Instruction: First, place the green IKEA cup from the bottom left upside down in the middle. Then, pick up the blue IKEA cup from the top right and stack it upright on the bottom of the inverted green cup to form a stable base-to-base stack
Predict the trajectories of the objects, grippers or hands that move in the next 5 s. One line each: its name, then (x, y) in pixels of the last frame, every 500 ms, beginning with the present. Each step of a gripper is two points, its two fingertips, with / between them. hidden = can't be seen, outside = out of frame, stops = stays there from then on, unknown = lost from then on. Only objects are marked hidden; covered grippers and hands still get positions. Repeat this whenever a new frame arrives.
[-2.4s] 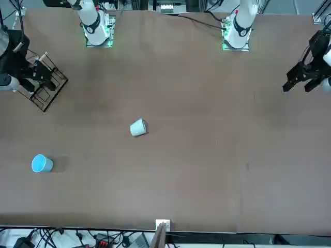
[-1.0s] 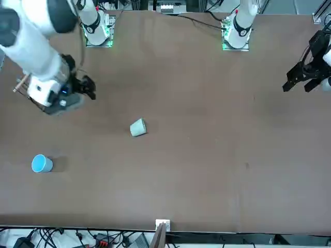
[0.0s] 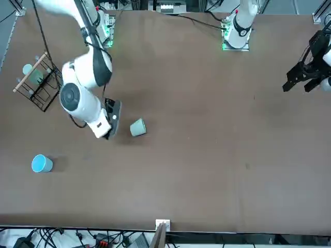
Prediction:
pale green cup: (138, 128) (138, 128) (138, 128) (138, 128) (138, 128) (138, 128) (138, 128) (138, 128) (138, 128) (135, 128) (113, 127)
left gripper: (105, 130)/(109, 112) (124, 131)/(126, 114) (135, 134)/(134, 118) (137, 136)/(135, 120) (137, 137)/(134, 121) (137, 137)/(133, 121) (138, 137)/(135, 121) (140, 136)/(137, 120) (141, 135)/(137, 121) (137, 135)/(134, 122) (115, 134)/(112, 121)

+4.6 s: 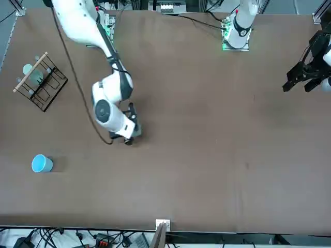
pale green cup: (133, 129) (106, 127) (79, 125) hidden (71, 115) (75, 114) (79, 113) (84, 112) (84, 112) hidden (84, 112)
left gripper: (136, 135)/(132, 122) (108, 134)/(106, 120) (80, 132)/(79, 118) (66, 126)/(74, 115) (67, 122)/(77, 111) (70, 120)/(80, 110) (75, 119)/(85, 109) (80, 118)/(89, 108) (77, 118)/(89, 106) (70, 118)/(85, 107) (59, 120)/(79, 113)

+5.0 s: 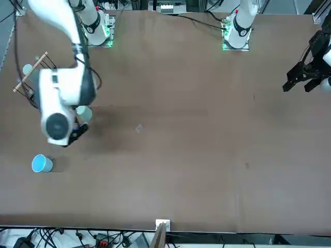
blue cup: (42, 163) (42, 163) (42, 163) (42, 163) (42, 163) (42, 163) (41, 162) (41, 161) (44, 151) (47, 142) (51, 132)
left gripper: (59, 120)/(79, 113) (41, 128)/(58, 112) (22, 151)/(36, 135) (30, 166)/(44, 150) (38, 169)/(51, 154) (41, 171)/(53, 156) (41, 169)/(52, 156) (40, 168)/(50, 156) (43, 158)/(53, 146) (45, 148)/(56, 137) (49, 138)/(61, 128)

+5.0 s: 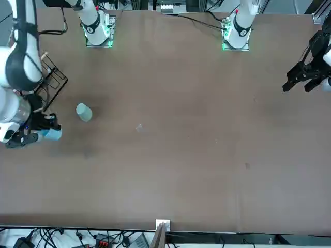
blue cup: (51, 132) (60, 119) (69, 116) (76, 111) (75, 108) (75, 107) stops
left gripper: (49, 138)/(61, 128) (56, 124)/(69, 115) (65, 121)/(78, 113) (71, 116)/(85, 108) (71, 113)/(85, 106) (71, 112)/(84, 105) (71, 112)/(85, 104) (71, 112)/(85, 104) (71, 112)/(87, 103) (70, 113)/(88, 102) (67, 112)/(86, 102)

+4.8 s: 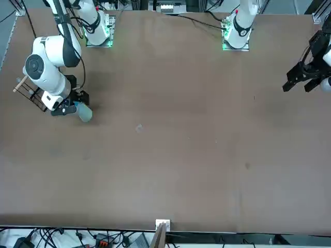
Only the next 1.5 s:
left gripper: (69, 113)/(88, 102) (64, 111)/(83, 101) (56, 109)/(76, 100) (44, 107)/(65, 98)

